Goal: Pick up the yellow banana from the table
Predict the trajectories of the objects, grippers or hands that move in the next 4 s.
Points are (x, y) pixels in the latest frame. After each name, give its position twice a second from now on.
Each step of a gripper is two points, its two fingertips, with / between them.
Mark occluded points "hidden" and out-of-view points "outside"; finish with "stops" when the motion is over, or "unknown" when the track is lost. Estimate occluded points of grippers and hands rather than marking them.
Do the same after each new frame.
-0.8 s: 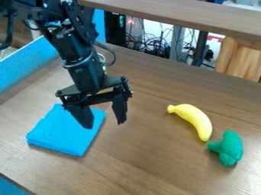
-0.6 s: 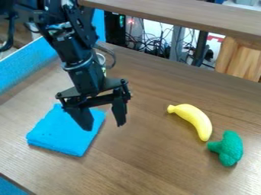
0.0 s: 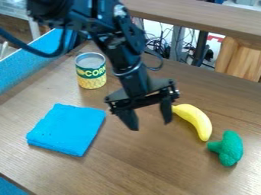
yellow banana: (195, 118) (194, 118) (194, 118) (193, 118) (192, 119) (185, 100) (167, 84) (136, 77) (128, 79)
black robot gripper: (135, 130)/(168, 123) (175, 117)/(209, 110) (178, 124)/(209, 117) (181, 130)/(208, 123) (189, 133)/(209, 125) (176, 112)/(200, 107) (155, 94)/(179, 94) (125, 84)/(146, 87) (118, 86)/(137, 90)

